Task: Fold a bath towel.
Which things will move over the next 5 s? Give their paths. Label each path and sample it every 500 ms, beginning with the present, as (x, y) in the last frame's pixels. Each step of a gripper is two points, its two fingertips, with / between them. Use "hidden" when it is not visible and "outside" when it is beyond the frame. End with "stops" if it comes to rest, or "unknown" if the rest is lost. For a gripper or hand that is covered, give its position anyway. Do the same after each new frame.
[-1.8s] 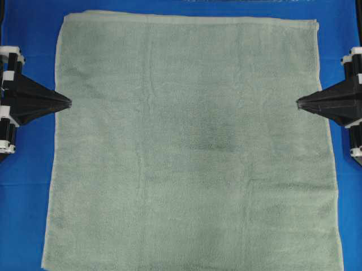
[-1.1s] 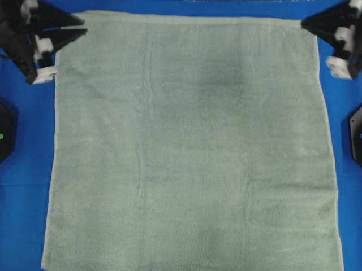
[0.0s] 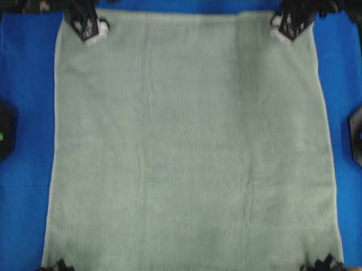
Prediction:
pale green bath towel: (192, 145) (193, 139) (194, 141) (196, 165) (195, 187) (192, 199) stops
robot's left gripper: outside/(117, 25) (103, 23)/(104, 28) outside (85, 90)/(86, 95) (75, 201)/(74, 208) (78, 269)/outside (93, 270)/outside (103, 254)/outside (106, 182)/(102, 222) (93, 118)/(98, 153) (89, 128)/(92, 140)
robot's right gripper: (271, 27)/(287, 2) (277, 22)/(284, 12) outside (306, 92)/(312, 80) (308, 199)/(310, 186) (309, 270)/(308, 255) (308, 259)/(311, 244) (307, 270)/(314, 235) (310, 193)/(326, 158) (298, 146)/(312, 118) (293, 144)/(302, 128)

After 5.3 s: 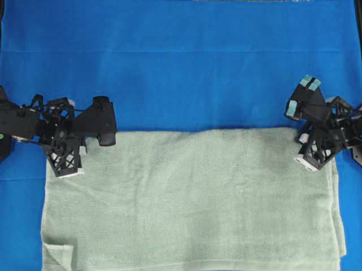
pale green bath towel: (192, 200) (191, 160) (191, 120) (237, 128) (231, 151) (208, 146) (195, 137) stops
robot's left gripper: (90, 138)/(91, 145) (83, 136)/(85, 145) (82, 164)/(82, 174) (130, 229)/(129, 241) (135, 219)/(135, 230) (85, 166)/(87, 173) (81, 154)/(84, 166) (66, 132)/(73, 168) (59, 119)/(64, 156) stops
robot's right gripper: (293, 141)/(301, 129) (305, 77)/(316, 62) outside outside (344, 23)/outside (255, 23)/(266, 12) (228, 16)/outside (250, 26)/outside (287, 52)/(314, 27) (284, 62)/(308, 42) (290, 61)/(302, 53)

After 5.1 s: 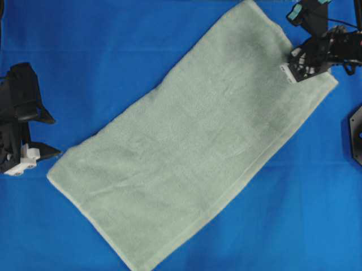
pale green bath towel: (195, 135) (180, 147) (166, 159) (163, 161) (163, 161) (163, 161) (163, 161) (164, 160) (166, 156) (192, 137) (201, 129)
robot's left gripper: (61, 119)/(67, 156) (66, 121)/(70, 158) (69, 121)/(72, 159) (69, 121)/(72, 159) (72, 121)/(72, 161) (83, 185)/(57, 218) (118, 218)/(90, 245) (132, 214)/(116, 231) (117, 208)/(111, 214) (159, 134)/(154, 141) (244, 112)/(237, 117)
robot's right gripper: (292, 62)/(304, 53) (246, 89)/(257, 77) (186, 156)/(194, 142) (177, 161)/(185, 147) (174, 178)/(190, 144) (218, 138)/(237, 105) (234, 115)/(256, 84) (238, 112)/(259, 82) (254, 107)/(276, 77) (293, 95)/(318, 66) (298, 100)/(321, 70)

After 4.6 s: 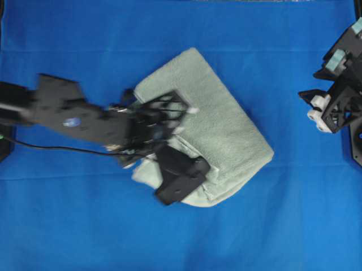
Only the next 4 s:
robot's left gripper: (180, 126)/(173, 132) (246, 122)/(239, 126) (271, 112)/(250, 137) (261, 92)/(244, 131) (193, 72)/(190, 121) (78, 68)/(75, 119) (50, 87)/(46, 131) stops
robot's right gripper: (296, 96)/(320, 67) (298, 100)/(322, 70) (298, 97)/(321, 67) (299, 94)/(321, 63) (293, 88)/(312, 53) (292, 86)/(309, 47) (289, 98)/(302, 57) (299, 100)/(311, 60) (303, 102)/(314, 62)

